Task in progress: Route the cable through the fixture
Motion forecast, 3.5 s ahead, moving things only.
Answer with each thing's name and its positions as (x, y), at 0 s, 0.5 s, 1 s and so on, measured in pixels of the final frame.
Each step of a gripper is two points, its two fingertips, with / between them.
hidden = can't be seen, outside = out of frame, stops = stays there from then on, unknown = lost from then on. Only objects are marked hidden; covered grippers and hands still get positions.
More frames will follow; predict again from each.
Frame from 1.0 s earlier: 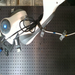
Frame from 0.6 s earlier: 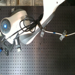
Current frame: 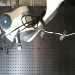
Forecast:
white cable with colored tape: (38, 29) (38, 29) (38, 29) (38, 29) (37, 28) (36, 28) stops
robot's right gripper: (20, 30)/(20, 29) (20, 29)/(20, 29) (19, 29)/(20, 29) (20, 32)/(20, 31) (17, 31)/(18, 31) (18, 32)/(19, 32) (18, 31)/(19, 31) (18, 30)/(19, 30)

